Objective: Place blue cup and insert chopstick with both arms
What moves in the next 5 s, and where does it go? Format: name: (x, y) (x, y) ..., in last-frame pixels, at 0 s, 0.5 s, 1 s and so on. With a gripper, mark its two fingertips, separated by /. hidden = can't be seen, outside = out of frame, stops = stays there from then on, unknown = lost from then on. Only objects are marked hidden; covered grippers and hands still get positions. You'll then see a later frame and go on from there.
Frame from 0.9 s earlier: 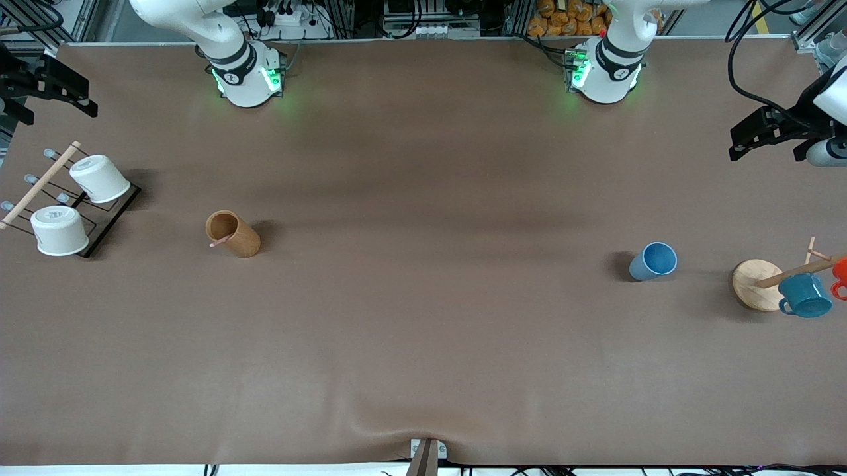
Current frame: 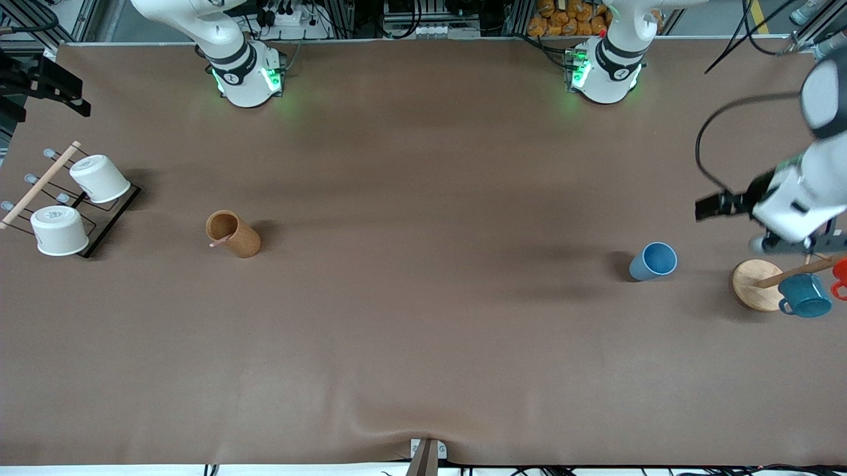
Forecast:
blue cup: (652, 262) (652, 262) (650, 262) (643, 261) (586, 249) (486, 222) (440, 208) (435, 208) (430, 209) stops
pink chopstick: (228, 238) (228, 238) (228, 238) (228, 238) (228, 238) (228, 238) (226, 236) (224, 232) (221, 228) (240, 228) (280, 233)
robot's left gripper: (700, 217)/(748, 215) (676, 247)/(715, 243) (660, 256)/(687, 253) (666, 257)/(668, 256) (610, 255)/(612, 255) (493, 214)/(495, 214) (442, 203)/(446, 202) (434, 216)/(460, 210) (527, 230)/(569, 215) (630, 218)/(681, 207) (710, 179)/(765, 173)
robot's right gripper: (28, 117)/(88, 111) (20, 116)/(81, 112) (50, 147)/(108, 142) (116, 219)/(163, 213) (161, 248)/(203, 242) (185, 253)/(224, 250) (196, 242)/(231, 240) (213, 238)/(218, 238) (206, 233)/(210, 233) (185, 222)/(190, 221) (251, 224)/(255, 223)

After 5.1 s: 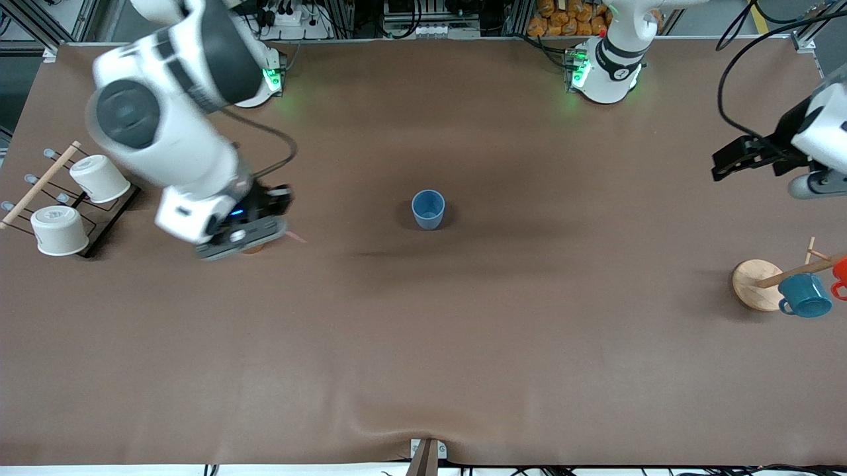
pink chopstick: (287, 234) (376, 223) (417, 202) (424, 192) (422, 192) (430, 196) (435, 203) (435, 210) (434, 217) stops
robot's left gripper: (719, 175)/(774, 170) (742, 159)/(799, 156) (740, 157)/(796, 154) (739, 157)/(796, 154) (738, 158)/(795, 155) (728, 157)/(785, 155) (712, 155)/(769, 156) stops
robot's right gripper: (273, 222)/(278, 220) (372, 208)/(376, 205) (412, 184)/(416, 182) (421, 167)/(424, 165) (420, 172)/(424, 170) (427, 173)/(430, 171) (422, 175)/(438, 167) (405, 175)/(442, 157) (334, 198)/(380, 186) (245, 235)/(296, 228) (137, 218)/(194, 211)

